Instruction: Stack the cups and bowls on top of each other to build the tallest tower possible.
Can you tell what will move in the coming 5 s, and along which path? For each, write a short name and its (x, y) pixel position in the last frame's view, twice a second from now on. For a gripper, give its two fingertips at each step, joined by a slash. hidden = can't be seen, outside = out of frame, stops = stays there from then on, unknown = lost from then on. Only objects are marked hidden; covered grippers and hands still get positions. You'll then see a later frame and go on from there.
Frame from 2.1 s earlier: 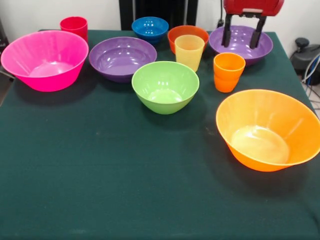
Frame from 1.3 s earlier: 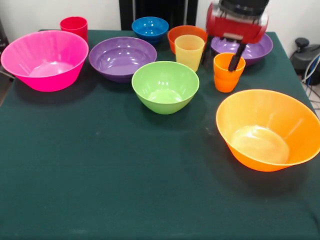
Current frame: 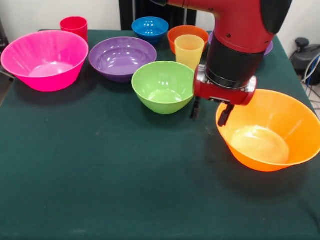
large orange bowl: (269, 130) (269, 130) (269, 130) (271, 130) (274, 131) (280, 131) (274, 127) (267, 121) (265, 123) (275, 128) (277, 131)
gripper: (217, 125)/(196, 120) (228, 123)/(208, 119) (226, 120)/(206, 116) (236, 121)/(216, 118) (244, 126)/(224, 123) (250, 130)/(231, 126) (237, 133)/(219, 129) (229, 141)/(210, 137) (229, 147)/(210, 144) (244, 139)/(224, 136) (249, 131)/(230, 129)

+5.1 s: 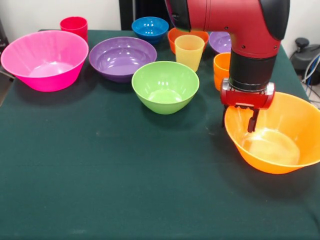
large orange bowl: (278, 132) (287, 135) (289, 136) (287, 137) (286, 138) (286, 137) (286, 136) (286, 136) (285, 137) (279, 137) (259, 138)
gripper: (250, 131)/(231, 129) (247, 130)/(242, 129) (249, 130)/(246, 130) (260, 129)/(240, 127) (263, 124)/(244, 122) (261, 112)/(243, 109) (268, 98)/(249, 94) (289, 107)/(268, 104) (289, 135)/(268, 132) (262, 155)/(242, 152) (240, 158)/(221, 154)

